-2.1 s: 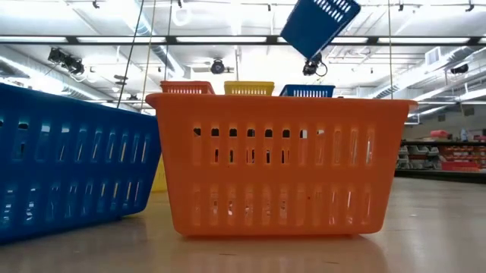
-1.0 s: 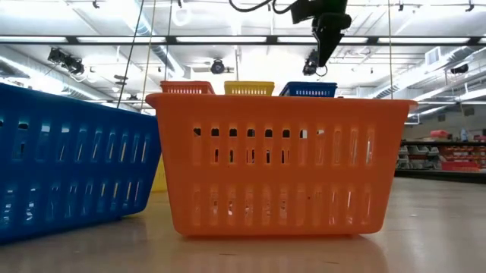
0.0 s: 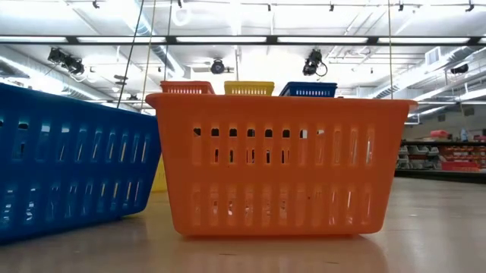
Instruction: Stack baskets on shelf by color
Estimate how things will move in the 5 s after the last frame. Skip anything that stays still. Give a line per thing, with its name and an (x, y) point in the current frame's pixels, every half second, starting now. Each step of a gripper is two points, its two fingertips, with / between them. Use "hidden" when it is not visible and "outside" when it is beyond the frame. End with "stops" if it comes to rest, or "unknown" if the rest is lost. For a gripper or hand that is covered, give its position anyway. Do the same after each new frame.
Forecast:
blue plastic basket: (73, 162) (73, 162) (73, 162) (73, 162) (73, 162) (79, 127) (107, 83) (170, 26) (239, 25) (288, 16) (295, 34)
orange plastic basket: (279, 163) (279, 163) (279, 163) (279, 163) (279, 163) (298, 163) (310, 163) stops
robot's left gripper: outside outside (75, 4)/outside (58, 30)/outside (41, 122)/(91, 108) (78, 144)/(83, 143) outside outside outside outside (298, 20)/(299, 20)

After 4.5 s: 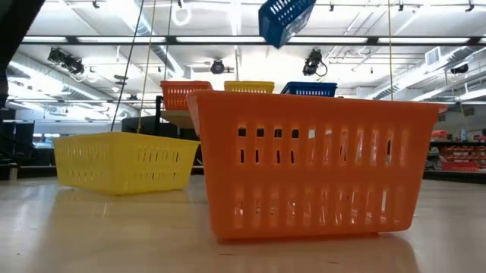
blue plastic basket: (288, 16) (295, 34) (301, 49) (300, 50) (300, 53) (303, 58) (305, 71) (308, 93) stops
robot's left gripper: outside (298, 20)/(299, 20) (301, 38)/(301, 38) (300, 41)/(301, 41) (300, 41)/(301, 41) (304, 48)/(305, 48) (303, 54)/(305, 53) (300, 55)/(306, 54) (275, 24)/(281, 19) (224, 9)/outside outside

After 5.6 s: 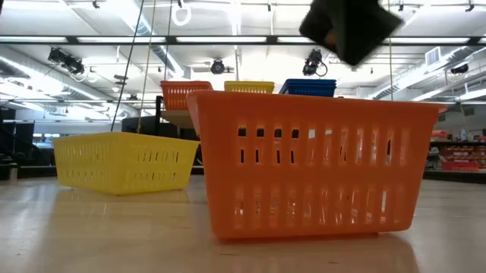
orange plastic basket: (314, 163) (336, 139) (285, 76) (244, 30) (224, 17) (212, 22) (199, 39) (197, 46) (201, 67) (192, 78) (190, 80)
robot's right gripper: outside/(356, 62) (458, 215)/(402, 212) (301, 81)/(300, 81) (262, 31)/(262, 31) (218, 14)/(218, 14) (207, 21)/(207, 22) (183, 38)/(183, 38) (192, 52)/(193, 52) (194, 62)/(195, 63) stops

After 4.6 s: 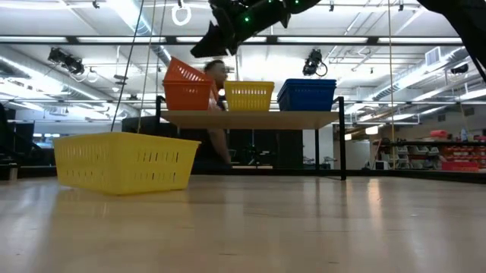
orange plastic basket: (190, 80) (190, 80) (190, 80) (188, 68) (189, 64) (190, 80) (190, 91) stops
yellow plastic basket: (125, 162) (125, 162) (125, 162) (125, 162) (125, 162) (125, 162) (125, 162) (125, 162) (125, 162) (125, 162) (132, 153)
robot's right gripper: (192, 52)/(195, 55) (197, 61)/(199, 63) (196, 71)/(198, 72) (196, 66)/(196, 66) (204, 53)/(204, 53) (198, 51)/(199, 50) (199, 52)/(201, 53) (224, 47)/(222, 56) (214, 37)/(205, 46) (189, 66)/(180, 73) (177, 88)/(169, 91)

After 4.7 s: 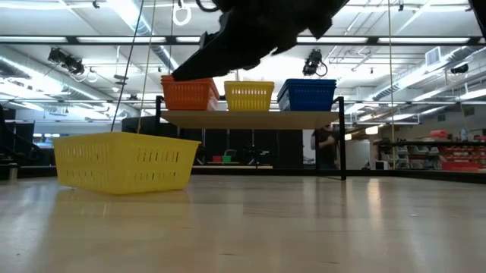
yellow plastic basket: (125, 162) (137, 147) (149, 131) (142, 132) (123, 144) (105, 155) (128, 151) (179, 136) (221, 118) (229, 72) (241, 27)
robot's right gripper: (187, 71)/(178, 77) (184, 112)/(174, 114) (204, 150)/(202, 149) (238, 93)/(238, 93) (280, 20)/(271, 27) outside/(203, 19) (221, 84)/(197, 94) (207, 129)/(186, 129) (272, 179)/(265, 178) (274, 106)/(273, 107) (266, 59)/(265, 58)

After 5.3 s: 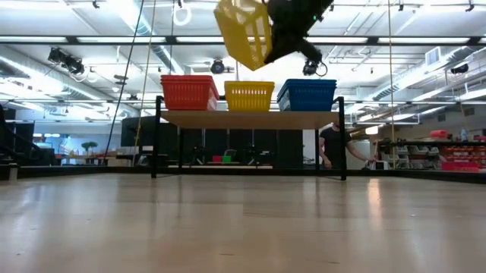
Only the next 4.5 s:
yellow plastic basket: (245, 32) (263, 61) (262, 60) (259, 60) (254, 59) (249, 76) (248, 91) stops
robot's right gripper: (266, 62)/(265, 61) (282, 80)/(281, 79) (281, 80)/(280, 79) (274, 74)/(271, 71) (272, 75)/(270, 71) (270, 74)/(266, 69) (276, 67)/(272, 55) (299, 25)/(303, 30) outside (358, 4)/(358, 5)

